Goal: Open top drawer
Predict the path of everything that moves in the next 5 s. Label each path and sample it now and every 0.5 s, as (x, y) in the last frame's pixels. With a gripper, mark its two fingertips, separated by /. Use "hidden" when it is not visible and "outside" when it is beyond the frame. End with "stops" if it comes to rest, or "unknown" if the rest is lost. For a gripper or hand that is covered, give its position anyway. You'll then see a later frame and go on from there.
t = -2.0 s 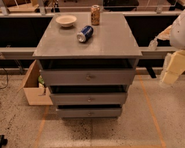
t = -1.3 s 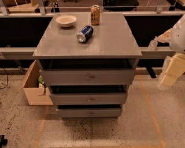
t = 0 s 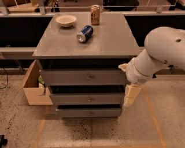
gray top drawer: (88, 73) (88, 73) (88, 73) (88, 73) (88, 73) (88, 73) (88, 73) (88, 75) (88, 77) stops
robot gripper with yellow fingers: (119, 66)/(126, 106) (111, 70)/(120, 104) (109, 68)/(116, 100) (108, 65)/(115, 95) (107, 64)/(113, 93) (106, 64)/(111, 90) (105, 67)/(107, 84) (105, 71)/(106, 80) (105, 74)/(107, 80) (107, 74)/(108, 82) (111, 71)/(113, 83)

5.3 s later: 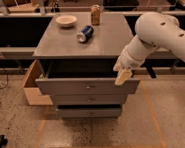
gray top drawer: (88, 78) (88, 78) (88, 78) (88, 78) (88, 78) (88, 78) (88, 78) (88, 78) (88, 81) (88, 83) (87, 86)
robot gripper with yellow fingers: (114, 70)/(117, 84) (112, 71)/(114, 81) (109, 72)/(110, 78) (107, 74)/(108, 76) (104, 75)/(106, 77) (104, 73)/(105, 75) (103, 74)/(105, 76) (103, 78)/(105, 80) (104, 81)/(106, 83) (105, 84)/(106, 87) (107, 90)/(109, 92)

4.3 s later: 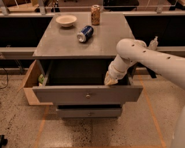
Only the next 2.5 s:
gray top drawer: (88, 82) (88, 85) (87, 89) (87, 90) stops
robot gripper with yellow fingers: (105, 83)/(106, 85) (107, 88)/(108, 90) (109, 93)/(110, 95) (117, 94)/(118, 96) (125, 94)/(126, 96) (130, 95)/(132, 97)

